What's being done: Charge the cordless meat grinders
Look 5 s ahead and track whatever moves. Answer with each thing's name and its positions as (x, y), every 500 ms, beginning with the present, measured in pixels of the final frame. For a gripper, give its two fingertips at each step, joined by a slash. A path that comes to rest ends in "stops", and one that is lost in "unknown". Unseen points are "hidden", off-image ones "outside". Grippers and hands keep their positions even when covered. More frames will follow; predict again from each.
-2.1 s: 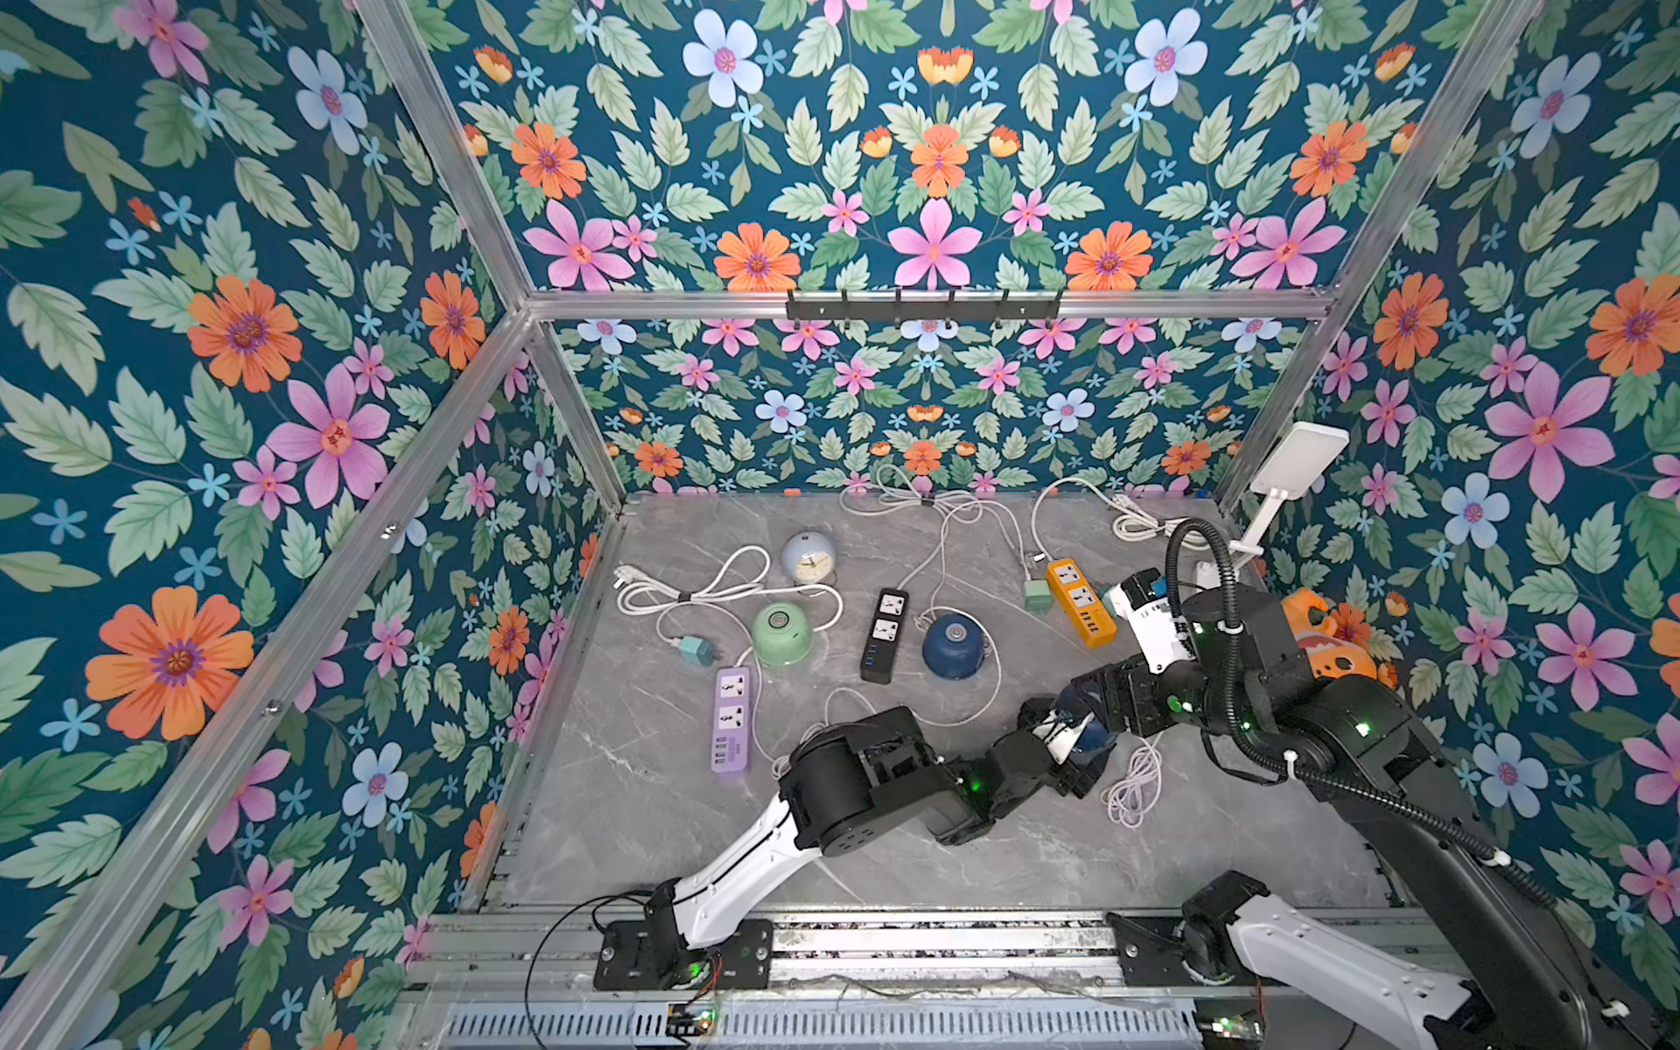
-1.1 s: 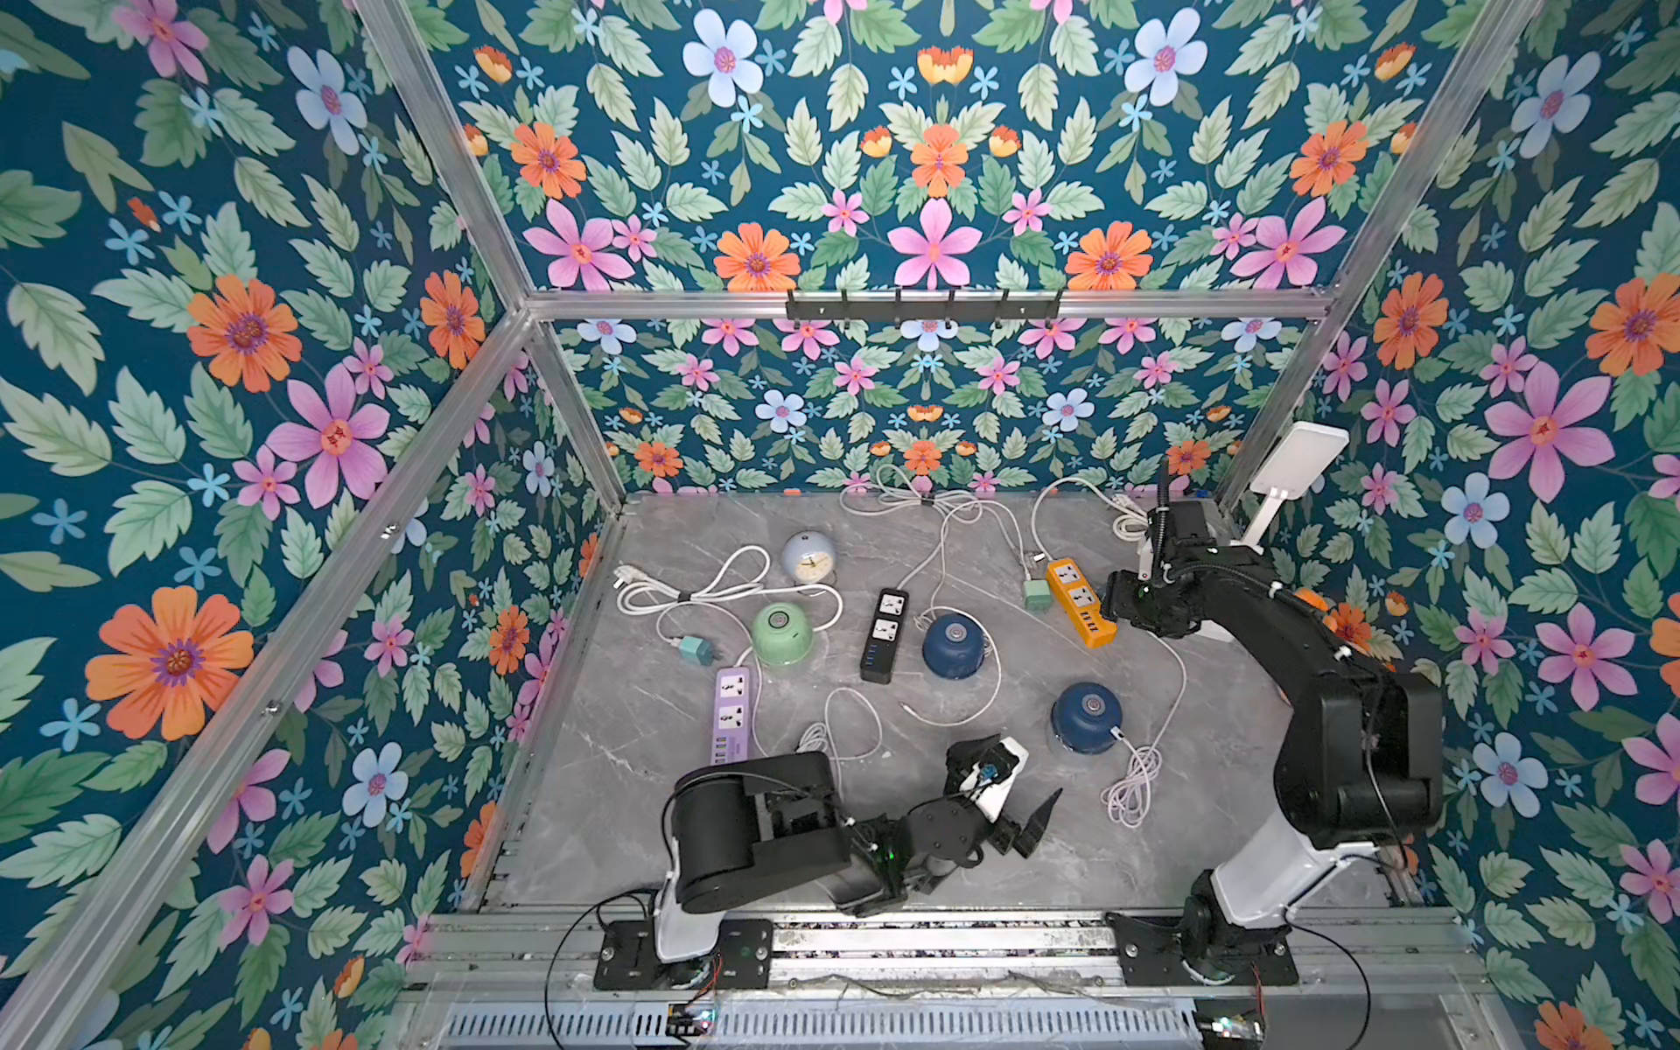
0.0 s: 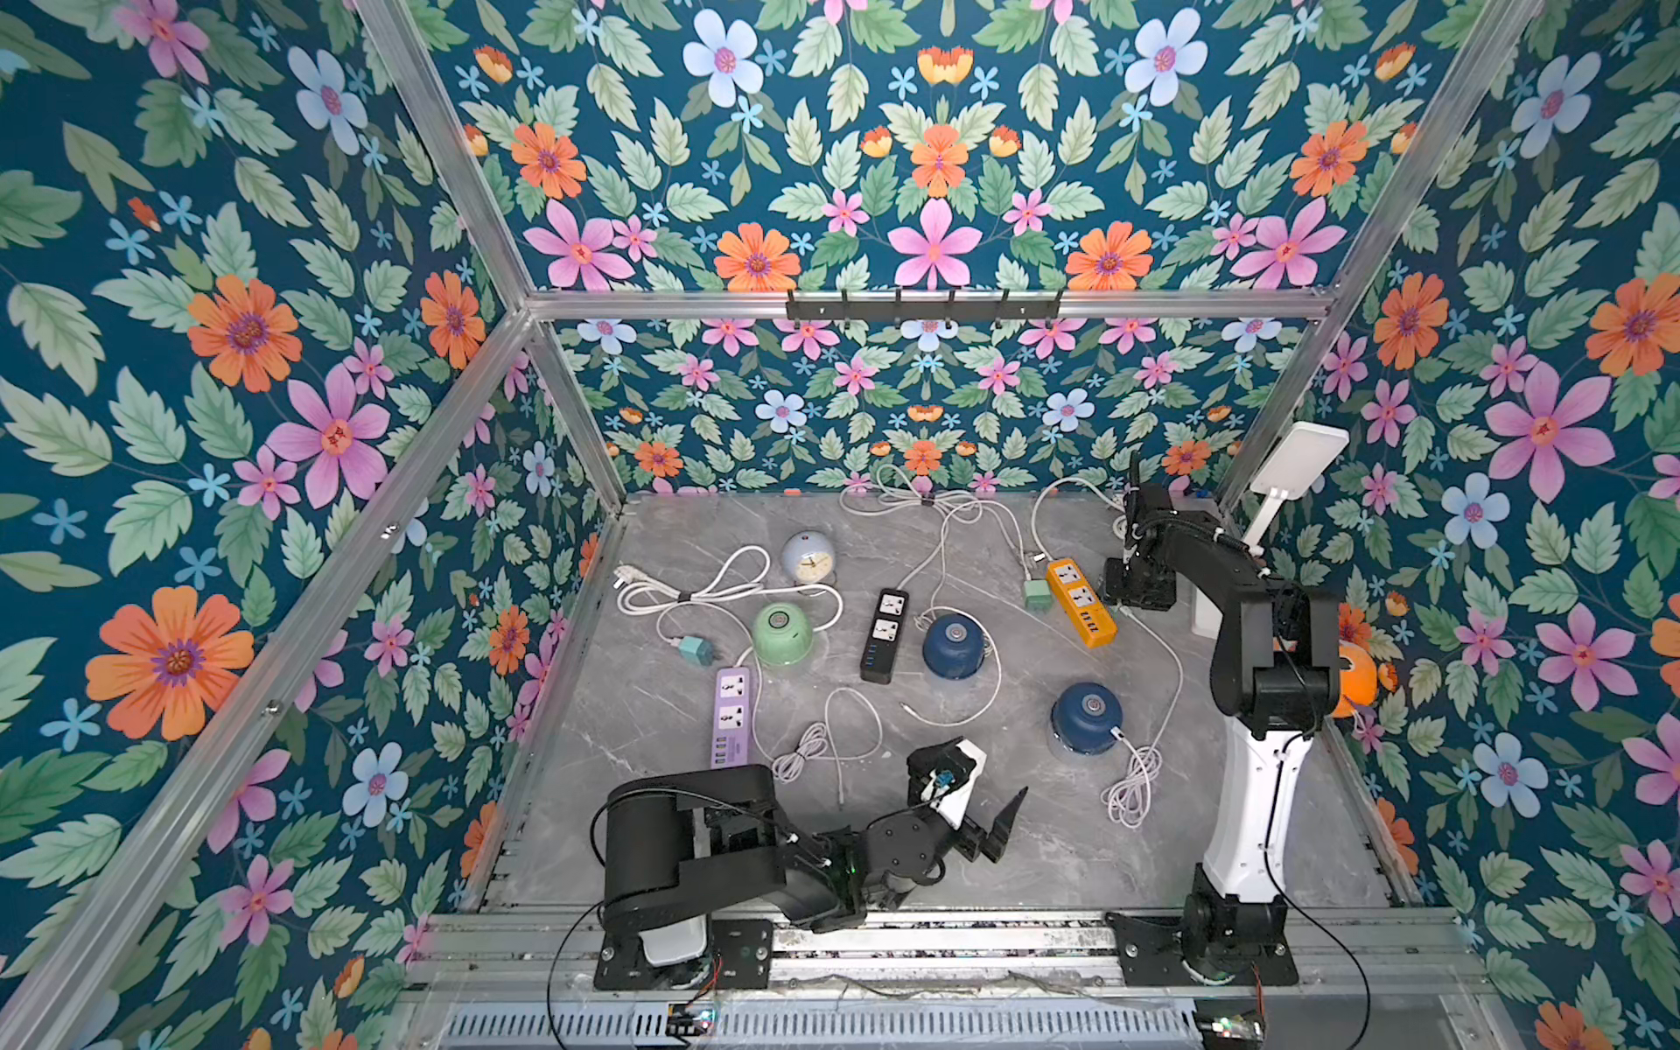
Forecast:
teal USB charger: hidden hidden hidden hidden hidden hidden hidden (958, 638) (956, 617) (974, 574) (981, 562)
bundled white charging cable: (1142, 753) (1142, 753) (1142, 749) (1135, 770) (1131, 780) (1131, 780) (1131, 780) hidden (1100, 717) (1085, 673) (1075, 655)
robot's left gripper: (962, 740)/(1021, 786) (965, 737)/(1025, 783) (953, 637)/(1006, 656) (915, 582)/(944, 570) (934, 634)/(950, 605) (947, 652)/(957, 623) (948, 651)/(955, 630) (948, 654)/(951, 640) (948, 637)/(952, 625) (971, 583)/(973, 582) (979, 570)/(979, 569)
robot's right gripper: (1113, 602)/(1145, 605) (1109, 595)/(1132, 597) (1125, 574)/(1139, 575) (1034, 599)/(1049, 590) (980, 647)/(991, 631) (966, 649)/(974, 633) (956, 653)/(963, 637) (955, 654)/(962, 637) (1010, 617)/(1056, 578) (1025, 578)/(1044, 582) (1011, 564)/(1017, 573)

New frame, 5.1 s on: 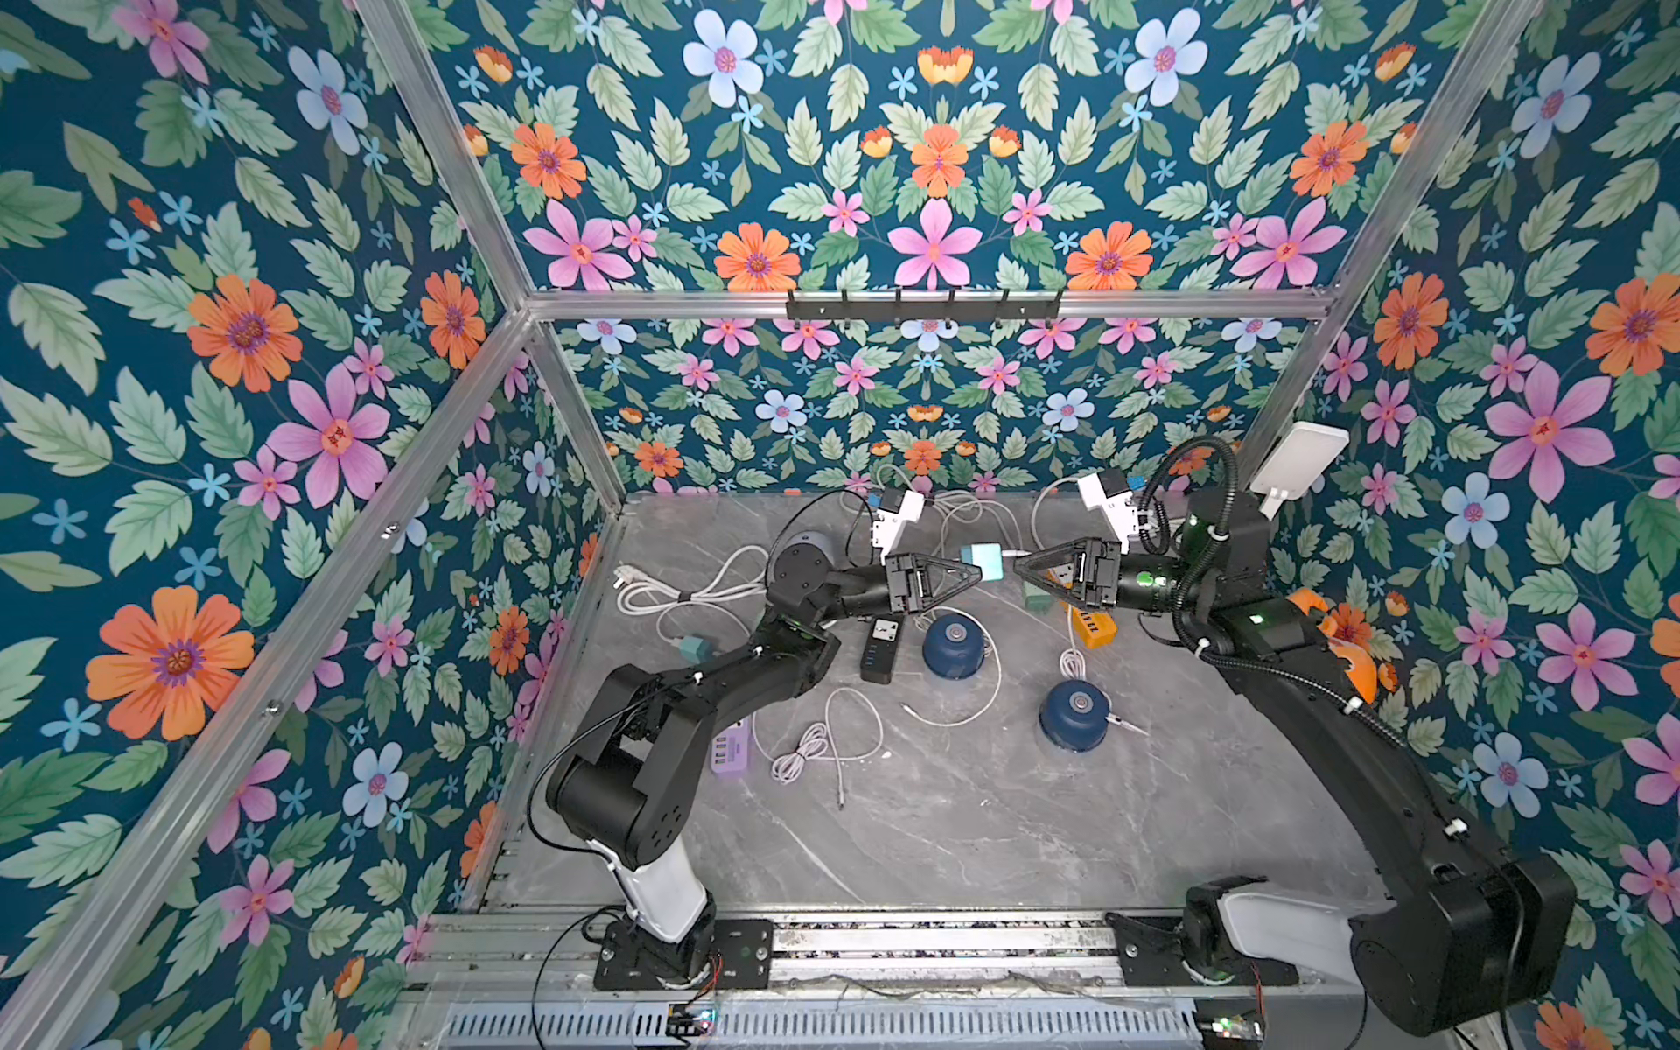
teal USB charger: (982, 562) (984, 559) (990, 564) (992, 562) (1034, 572) (1076, 583) (1118, 593) hidden hidden hidden hidden
bundled white charging cable: (1074, 654) (1074, 654) (1071, 654) (1068, 656) (1092, 661) (1116, 665) (1139, 669) stops
robot's left gripper: (979, 571)/(979, 570) (981, 566)/(982, 566) (985, 572)/(986, 571) (989, 570)/(989, 569) (990, 569)/(989, 569) (927, 541)/(942, 534) (947, 653)/(978, 659) (913, 660)/(953, 671) (904, 661)/(950, 673) stops
robot's right gripper: (1016, 563)/(1022, 569) (1049, 563)/(1060, 560) (1026, 538)/(1027, 543) (1001, 554)/(999, 558) (996, 561)/(997, 563) (1063, 544)/(1071, 549) (1114, 595)/(1130, 594) (1100, 597)/(1115, 593) (1093, 586)/(1105, 581) (1089, 590)/(1101, 584) (1083, 600)/(1095, 595)

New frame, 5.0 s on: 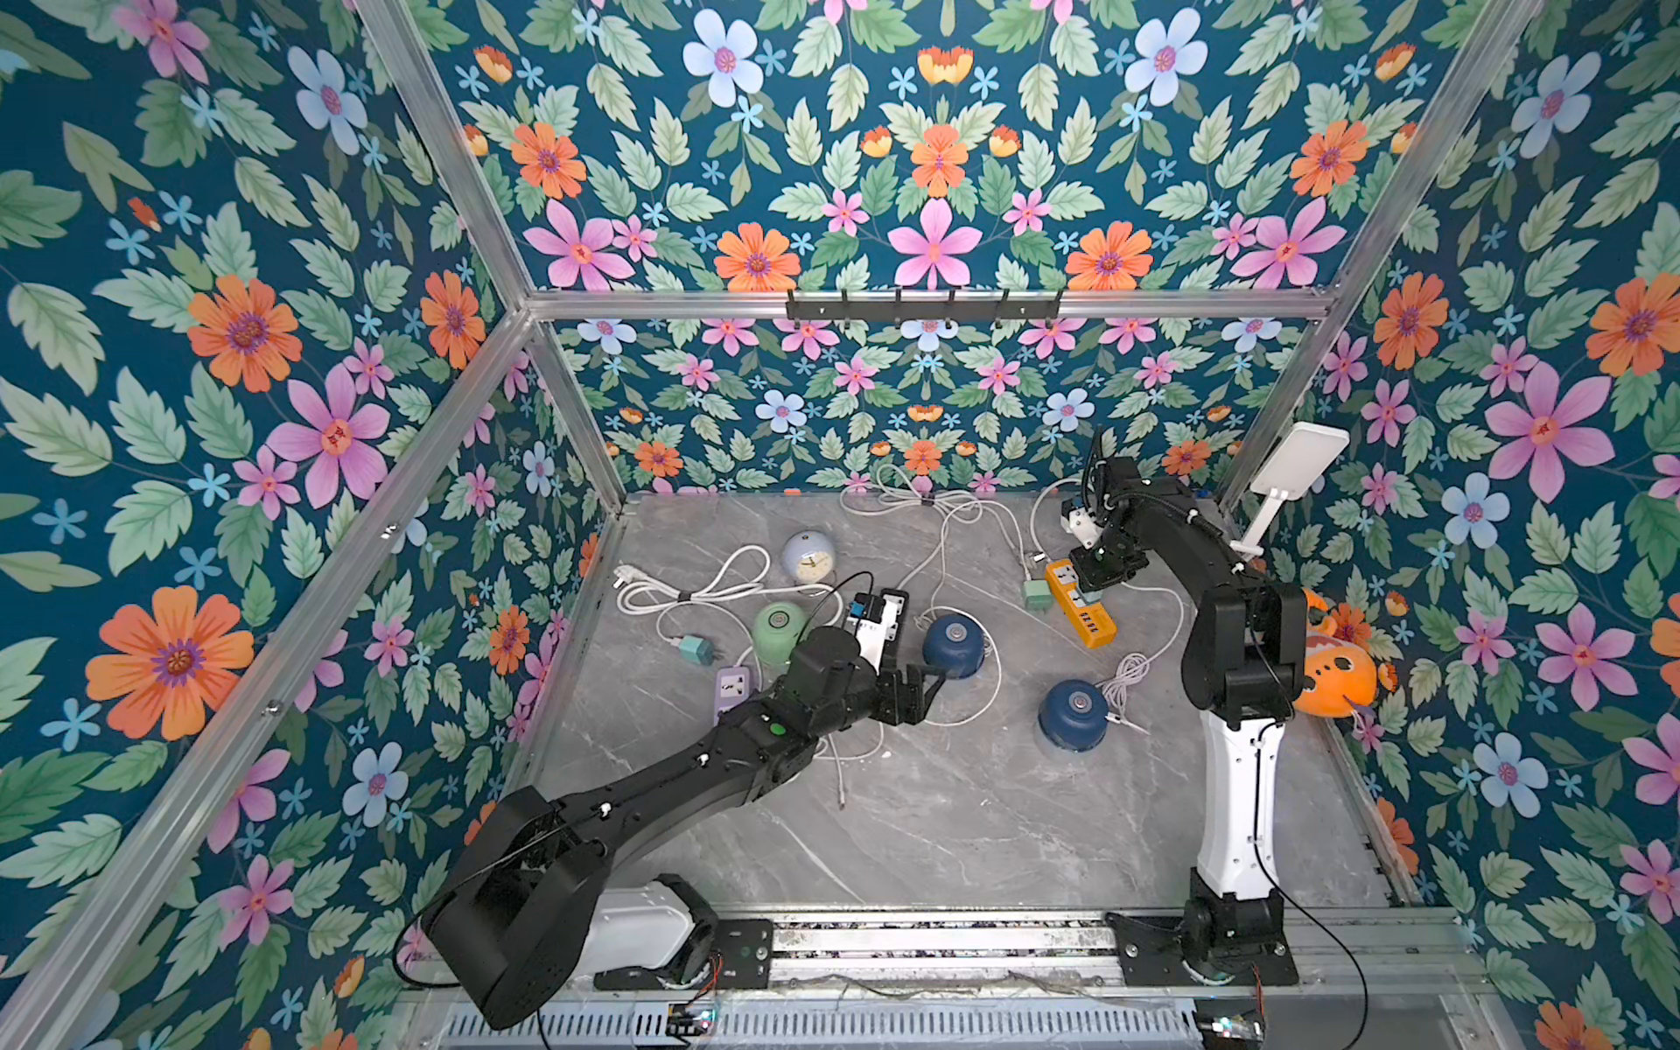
thin white charging cable: (963, 672) (963, 672) (963, 672) (963, 672) (963, 672) (963, 672) (964, 671) (966, 667) (966, 650) (966, 604) (951, 592)
robot's left gripper: (898, 663)/(944, 674) (896, 661)/(941, 671) (886, 659)/(933, 668) (844, 655)/(906, 654) (833, 664)/(883, 661) (793, 692)/(828, 682) (784, 707)/(818, 695) (786, 710)/(820, 697) (807, 686)/(840, 677) (884, 622)/(921, 630) (924, 593)/(954, 608)
robot's right gripper: (1083, 599)/(1095, 595) (1095, 594)/(1108, 590) (1092, 584)/(1149, 571) (1071, 554)/(1129, 551) (1043, 569)/(1074, 578) (931, 720)/(952, 711) (906, 714)/(922, 704) (910, 714)/(920, 707) (912, 667)/(915, 665) (929, 577)/(933, 577) (909, 554)/(911, 555)

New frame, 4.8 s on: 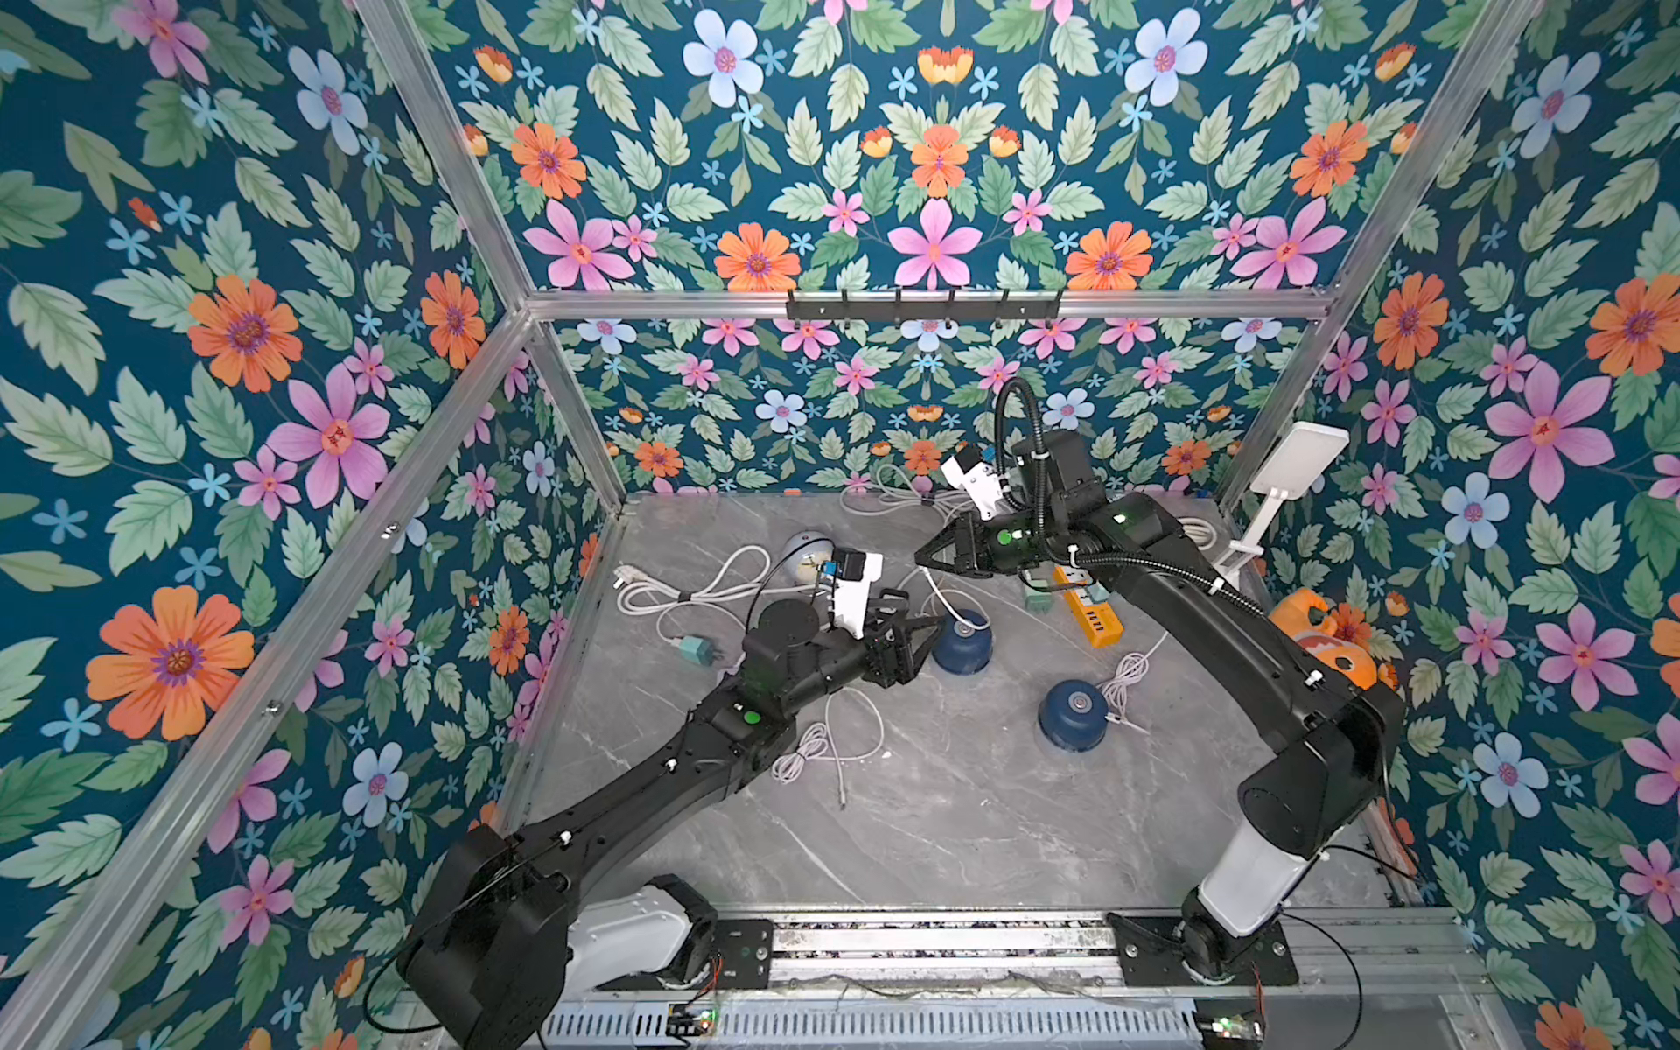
robot's left gripper: (911, 604)/(946, 621) (941, 589)/(960, 598) (953, 598)/(954, 599) (950, 599)/(951, 599) (951, 599)/(952, 600) (943, 595)/(944, 595) (944, 597)/(945, 597) (949, 598)/(950, 598) (951, 600)/(952, 600) (898, 601)/(923, 606) (926, 635)/(940, 631)
robot's right gripper: (918, 558)/(920, 558) (908, 544)/(910, 545) (922, 537)/(923, 538) (935, 555)/(948, 564) (917, 551)/(925, 556) (916, 579)/(936, 575) (910, 576)/(929, 571) (913, 565)/(929, 559) (919, 562)/(922, 561) (956, 589)/(959, 587) (949, 655)/(951, 652)

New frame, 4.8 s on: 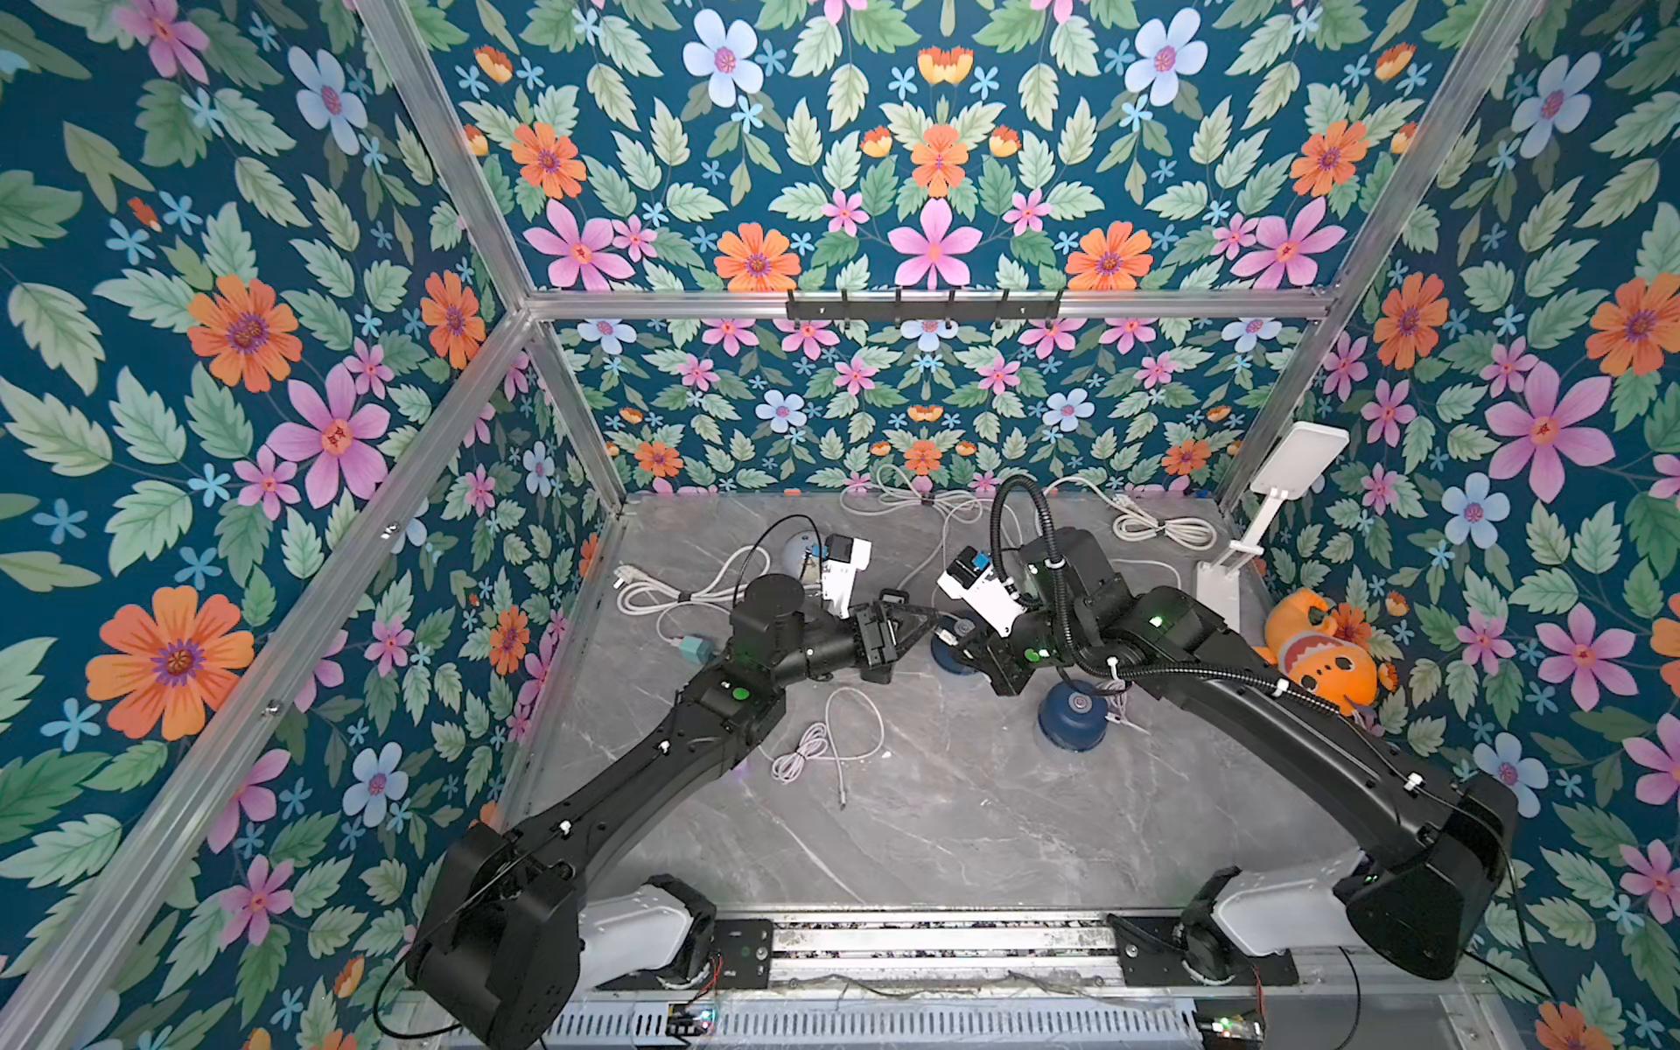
robot's left gripper: (920, 617)/(938, 615) (935, 637)/(945, 632) (947, 633)/(948, 632) (935, 628)/(936, 628) (929, 628)/(931, 627) (927, 628)/(928, 628) (926, 627)/(927, 626) (885, 606)/(913, 595) (891, 636)/(921, 631) (905, 616)/(936, 611) (906, 627)/(936, 621)
robot's right gripper: (952, 655)/(954, 652) (945, 654)/(947, 652) (943, 656)/(945, 654) (953, 664)/(972, 645) (933, 650)/(952, 632) (927, 644)/(933, 638) (926, 642)/(929, 639) (957, 541)/(961, 539) (1013, 573)/(1017, 572) (986, 619)/(989, 618) (962, 628)/(964, 627)

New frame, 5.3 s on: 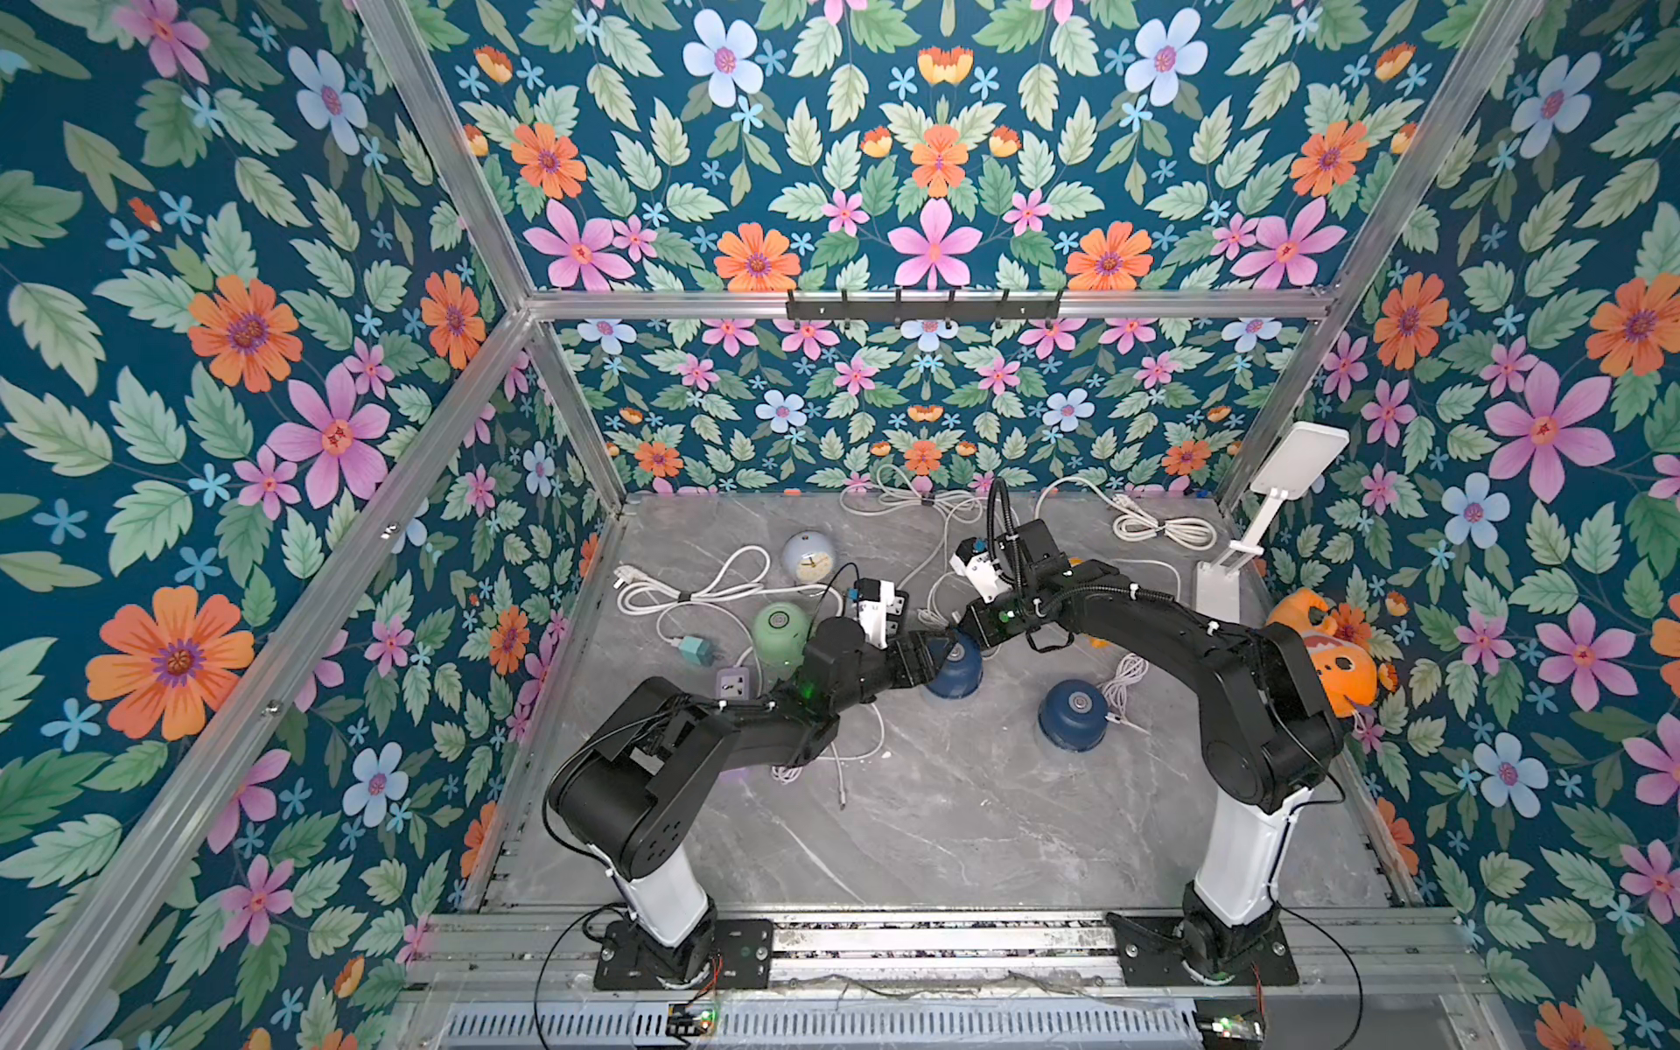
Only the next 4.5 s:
dark blue meat grinder: (950, 664) (973, 676) (977, 678) (977, 679) (973, 682) (956, 689) (945, 677) (937, 649) (928, 614) (927, 595)
thin white charging cable: (948, 588) (948, 595) (948, 597) (948, 598) (947, 598) (943, 600) (946, 598) (960, 591) (972, 601) (977, 609)
robot's left gripper: (925, 641)/(954, 637) (949, 676)/(979, 674) (915, 696)/(968, 706) (923, 718)/(973, 746) (932, 689)/(984, 721) (930, 679)/(980, 711) (928, 676)/(975, 704) (922, 652)/(972, 681) (896, 594)/(951, 626) (892, 577)/(943, 614)
robot's right gripper: (962, 630)/(964, 629) (971, 627)/(974, 626) (993, 630)/(996, 630) (989, 642)/(992, 642) (982, 653)/(984, 652) (964, 671)/(966, 670) (960, 669)/(962, 668) (988, 646)/(991, 645) (986, 620)/(989, 619) (973, 638)/(976, 636)

